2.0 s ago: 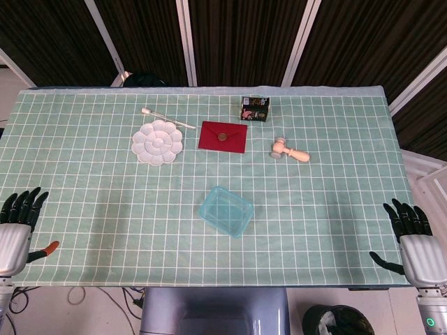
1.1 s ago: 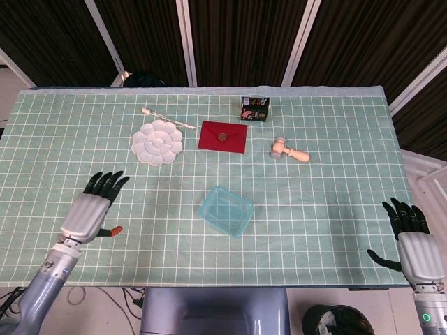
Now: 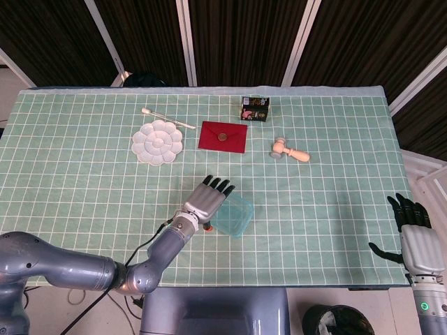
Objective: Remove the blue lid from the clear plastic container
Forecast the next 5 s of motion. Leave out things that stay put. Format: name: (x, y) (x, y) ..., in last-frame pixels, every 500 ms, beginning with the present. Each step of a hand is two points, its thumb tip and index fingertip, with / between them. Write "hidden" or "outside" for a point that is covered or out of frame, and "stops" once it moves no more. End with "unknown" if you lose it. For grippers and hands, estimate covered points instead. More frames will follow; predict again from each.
blue plastic lid: (226, 211) (228, 212) (228, 212) (227, 211) (227, 213) (231, 218) (234, 222) (235, 226) (234, 229) stops
clear plastic container: (226, 212) (228, 213) (228, 213) (227, 212) (227, 214) (231, 219) (234, 223) (234, 227) (233, 230) stops
left robot hand: (210, 229)/(234, 186) (213, 231)/(240, 191) (214, 230)/(242, 188) (213, 227)/(241, 189) (213, 229)/(240, 191) (217, 235)/(244, 197) (219, 238)/(246, 200) (220, 242)/(247, 205) (221, 246)/(248, 209) stops
right robot hand: (369, 244)/(388, 197) (369, 243)/(388, 197) (368, 243)/(387, 197) (364, 242)/(383, 195) (346, 239)/(362, 191) (301, 247)/(309, 198) (272, 254)/(278, 205) (252, 260)/(257, 211) (247, 260)/(252, 212) (246, 258)/(252, 210) (243, 258)/(250, 209)

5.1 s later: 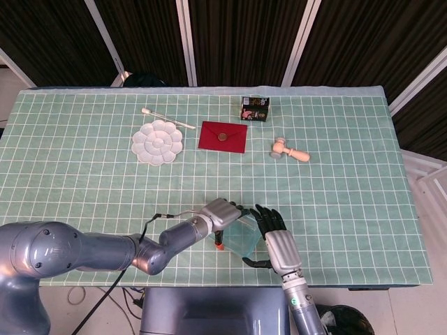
blue plastic lid: (235, 232) (235, 230) (235, 229) (235, 229) (234, 228) (234, 227) (241, 234) (242, 230) (245, 222) (247, 219) (245, 218)
left robot hand: (221, 248)/(249, 211) (221, 246)/(249, 210) (221, 247)/(249, 210) (222, 247)/(248, 209) (221, 247)/(247, 208) (220, 246)/(247, 208) (227, 253)/(254, 216) (227, 249)/(256, 212) (223, 242)/(254, 203) (221, 238)/(249, 198) (212, 230)/(240, 189)
right robot hand: (243, 258)/(250, 209) (242, 255)/(252, 205) (242, 254)/(252, 204) (243, 253)/(251, 204) (243, 252)/(250, 203) (242, 251)/(247, 202) (247, 238)/(253, 195) (248, 234)/(254, 195) (255, 227)/(252, 214) (256, 228)/(255, 221) (255, 228)/(256, 220)

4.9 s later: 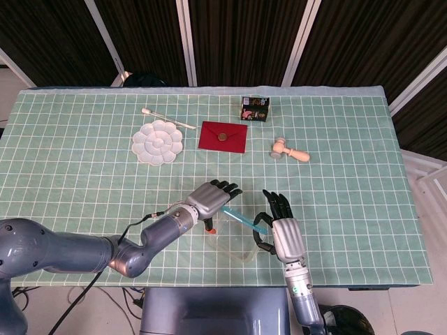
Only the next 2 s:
blue plastic lid: (244, 220) (246, 210) (266, 190) (289, 185) (292, 181)
clear plastic container: (233, 239) (232, 251) stops
left robot hand: (214, 232)/(242, 191) (205, 223)/(233, 181) (190, 214)/(215, 167) (162, 216)/(183, 165) (129, 223)/(142, 170)
right robot hand: (255, 230)/(255, 223) (254, 220)/(262, 209) (274, 199)/(280, 183) (307, 196)/(318, 161) (332, 208)/(345, 170)

